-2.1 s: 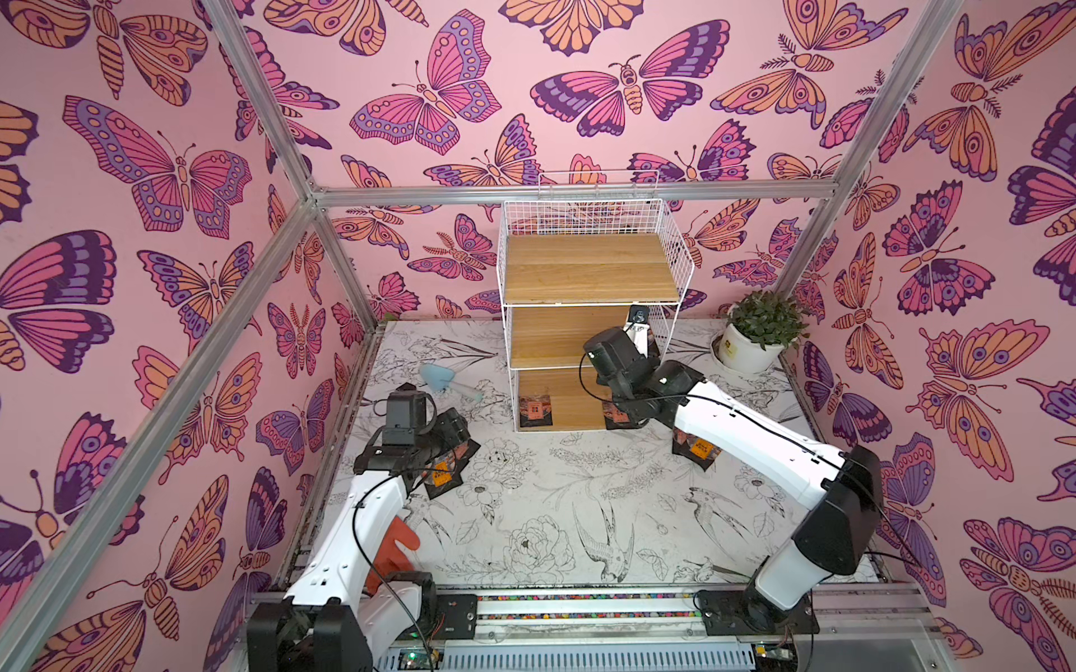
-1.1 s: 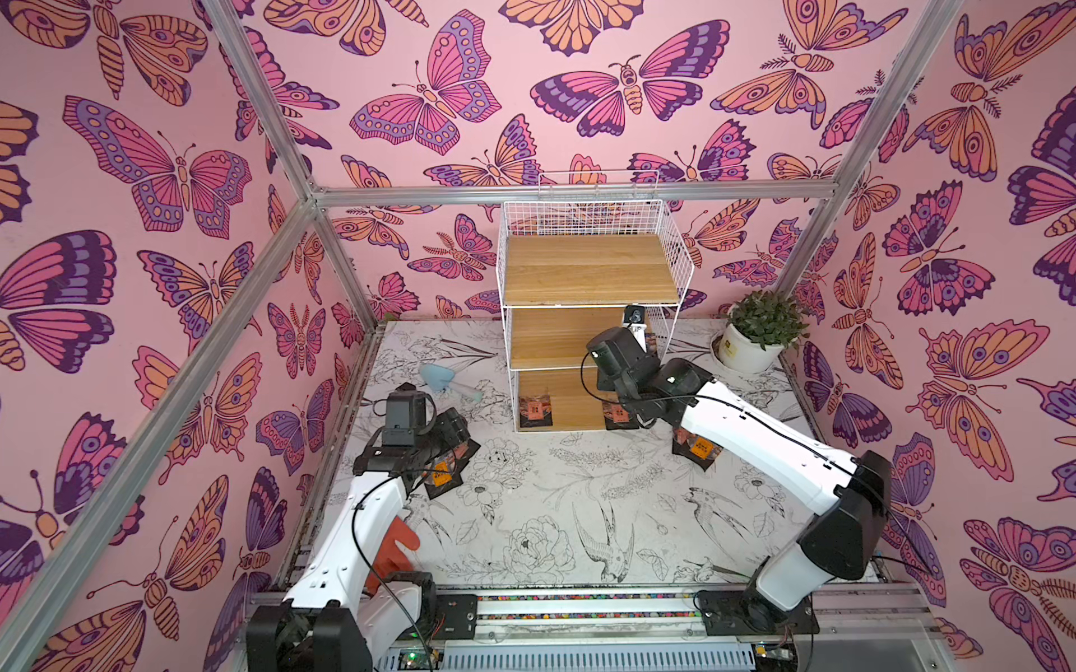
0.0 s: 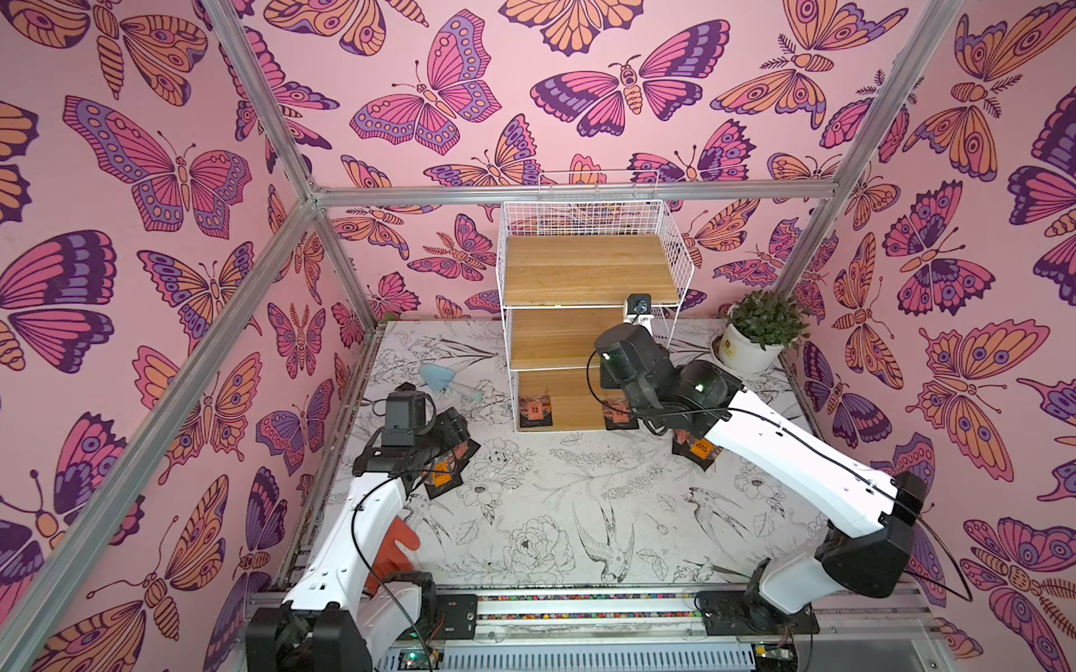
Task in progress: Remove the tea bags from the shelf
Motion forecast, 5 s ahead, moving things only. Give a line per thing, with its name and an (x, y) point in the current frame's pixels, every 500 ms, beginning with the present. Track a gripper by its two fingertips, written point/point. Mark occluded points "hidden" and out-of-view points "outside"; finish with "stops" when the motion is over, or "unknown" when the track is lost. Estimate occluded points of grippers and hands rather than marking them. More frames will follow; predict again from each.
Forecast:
robot's left gripper: (438, 436)/(465, 421) (438, 436)/(465, 421) (440, 442)/(467, 427) (458, 452)/(487, 440) (467, 460)/(496, 450) (467, 468)/(497, 458) (478, 473)/(508, 466) (533, 457)/(569, 460) (583, 437)/(618, 444) (586, 425)/(620, 432) (597, 415)/(630, 423)
robot's right gripper: (622, 348)/(623, 348) (628, 354)/(630, 354) (690, 409)/(692, 409) (738, 442)/(740, 442) (720, 449)/(722, 450) (684, 447)/(685, 447) (674, 441)/(691, 443) (705, 409)/(736, 420) (728, 408)/(761, 422) stops

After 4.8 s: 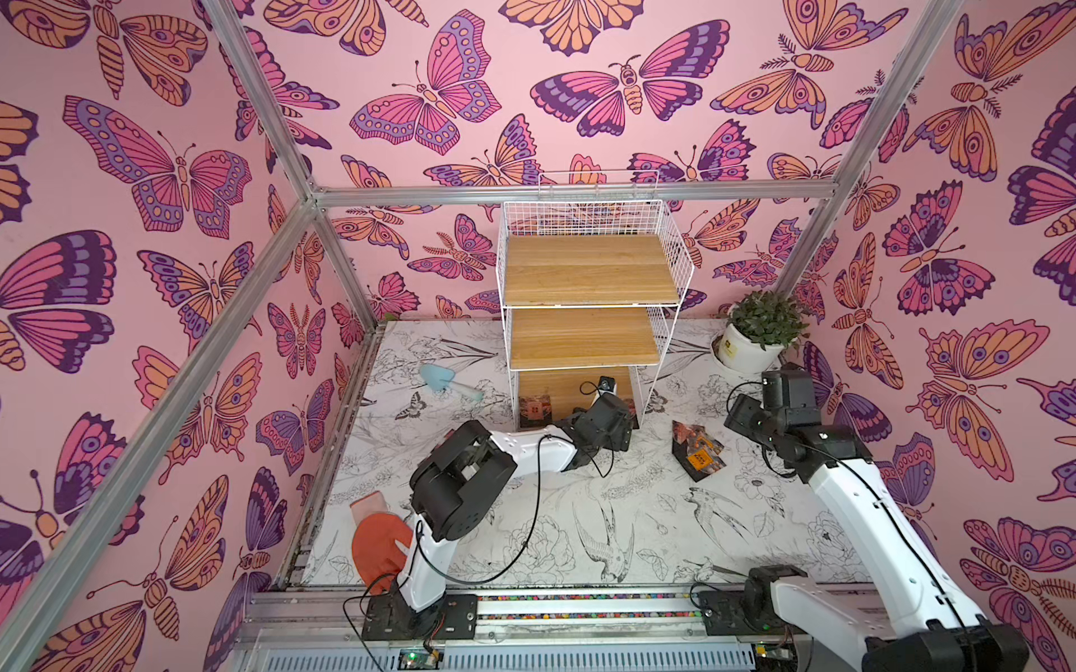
dark tea bag with red print: (620, 413) hidden hidden hidden hidden hidden hidden hidden hidden (469, 465) (469, 465)
robot's left gripper: (594, 418)/(628, 426) (606, 408)/(638, 417) (604, 410)/(634, 420) (619, 412)/(620, 412) (612, 425)/(613, 425) (534, 450)/(535, 450) (457, 467)/(458, 467) (447, 463)/(470, 454) (436, 446)/(465, 434) stops
robot's right gripper: (732, 410)/(764, 424) (730, 411)/(762, 425) (731, 412)/(763, 426) (732, 412)/(763, 426) (727, 410)/(757, 423) (700, 422)/(731, 430) (659, 436)/(690, 439) (606, 445)/(635, 441) (558, 455)/(581, 441) (533, 433)/(556, 418) (532, 419)/(555, 406)

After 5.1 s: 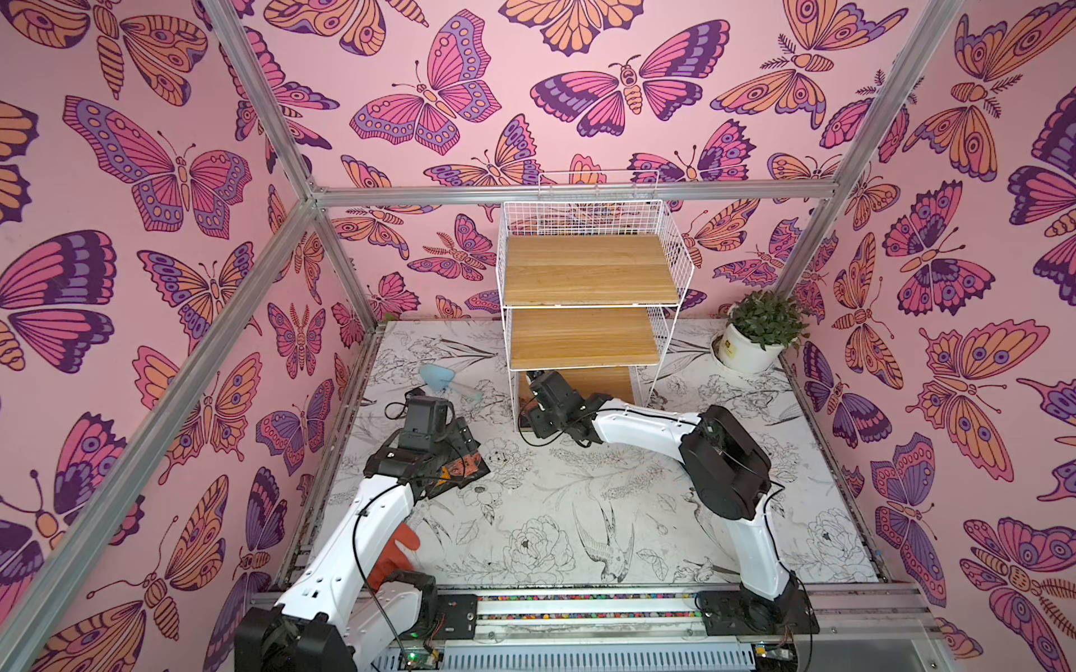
robot's right gripper: (531, 418)/(553, 405) (523, 422)/(545, 409) (525, 423)/(544, 412) (533, 420)/(535, 419) (536, 425)/(552, 417) (541, 428)/(568, 414) (541, 424)/(576, 411) (533, 413)/(570, 405) (534, 414)/(570, 408) (544, 414)/(570, 411) (567, 423)/(568, 423)

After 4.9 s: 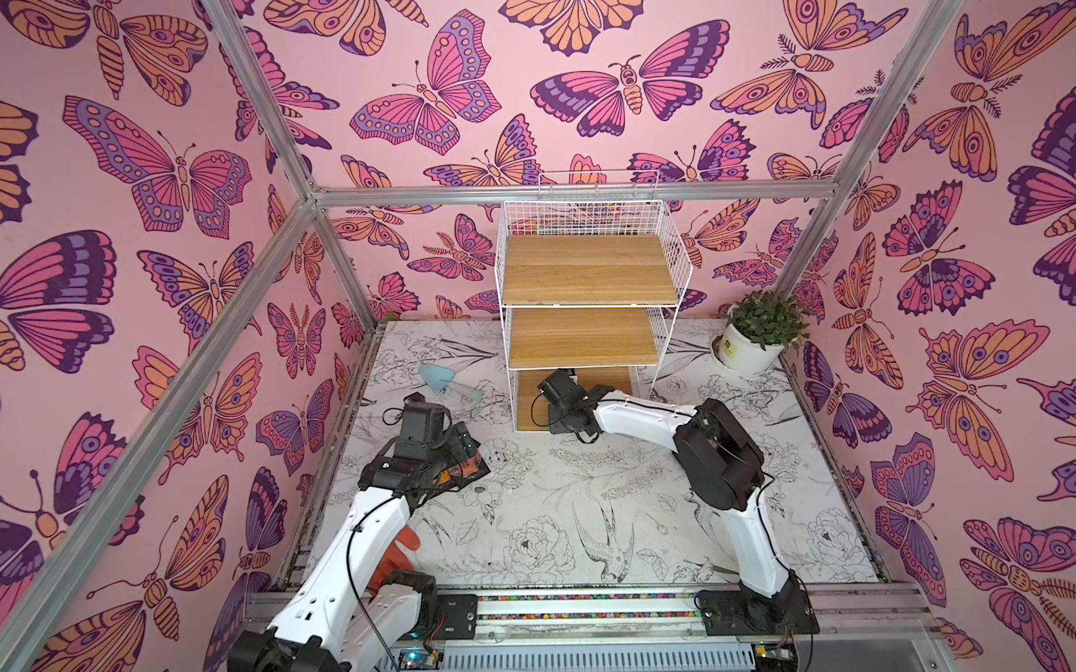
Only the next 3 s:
robot's left gripper: (434, 450)/(468, 435) (434, 450)/(468, 435) (436, 448)/(470, 433) (438, 448)/(472, 433) (422, 436)/(462, 418) (410, 429)/(451, 422) (409, 420)/(449, 413)
robot's right gripper: (565, 419)/(566, 419) (594, 450)/(596, 450) (674, 455)/(676, 455) (682, 456)/(711, 459) (716, 422)/(767, 434) (738, 420)/(785, 435) (725, 409)/(768, 420)

